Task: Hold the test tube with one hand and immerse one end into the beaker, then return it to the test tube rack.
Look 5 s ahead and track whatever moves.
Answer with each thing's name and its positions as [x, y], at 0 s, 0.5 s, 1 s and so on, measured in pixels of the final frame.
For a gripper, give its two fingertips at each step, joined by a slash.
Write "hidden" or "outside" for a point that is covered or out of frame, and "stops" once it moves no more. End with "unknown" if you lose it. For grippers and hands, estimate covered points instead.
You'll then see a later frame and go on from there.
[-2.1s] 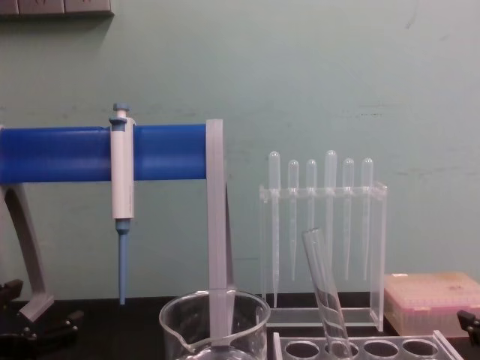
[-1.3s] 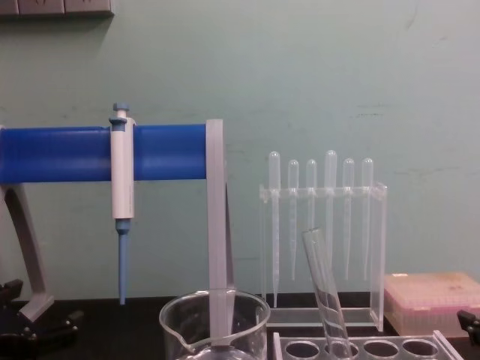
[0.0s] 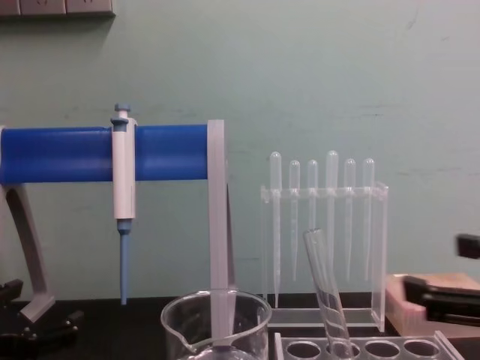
glass test tube: [335, 328] [335, 328] [335, 328] [335, 328] [336, 311] [340, 270] [345, 229] [347, 222] stops
robot's right gripper: [411, 290]/[462, 246] [326, 295]/[369, 266] [298, 297]/[336, 274] [297, 293]/[319, 279] [308, 278]/[317, 273] [318, 211]/[328, 206] [325, 170]/[335, 165] stops

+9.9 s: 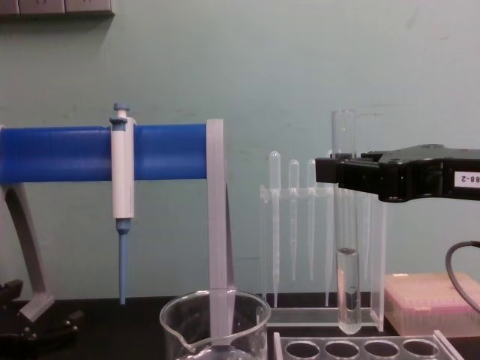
glass test tube: [347, 222] [347, 222] [347, 222] [347, 222] [345, 218] [336, 196] [278, 176] [230, 226] [222, 272] [220, 289] [219, 299]
robot's right gripper: [324, 172]/[335, 167] [325, 172]/[335, 167] [325, 172]/[335, 167] [325, 172]/[335, 167] [325, 172]/[335, 167] [323, 165]/[334, 160] [252, 117]/[264, 113] [207, 178]/[220, 172] [201, 228]/[214, 221] [198, 251]/[211, 244] [196, 264]/[209, 257]

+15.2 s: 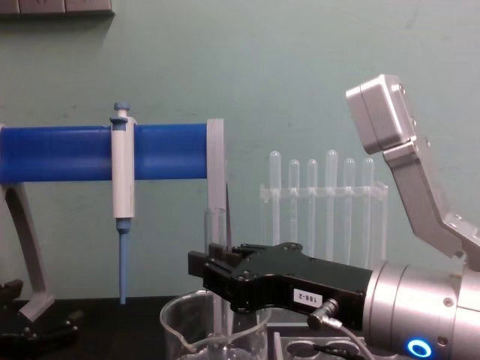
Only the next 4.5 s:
glass test tube: [217, 310] [213, 259] [221, 184] [256, 189] [297, 216] [339, 243] [347, 261] [347, 277] [346, 297] [344, 316]
robot's right gripper: [196, 263]/[209, 256] [189, 210]/[202, 204] [197, 130]/[211, 125] [258, 93]/[271, 89] [323, 163]/[335, 157] [327, 197]/[340, 191] [325, 208]/[337, 203] [325, 229]/[337, 223] [323, 253]/[335, 246] [321, 274]/[333, 266]

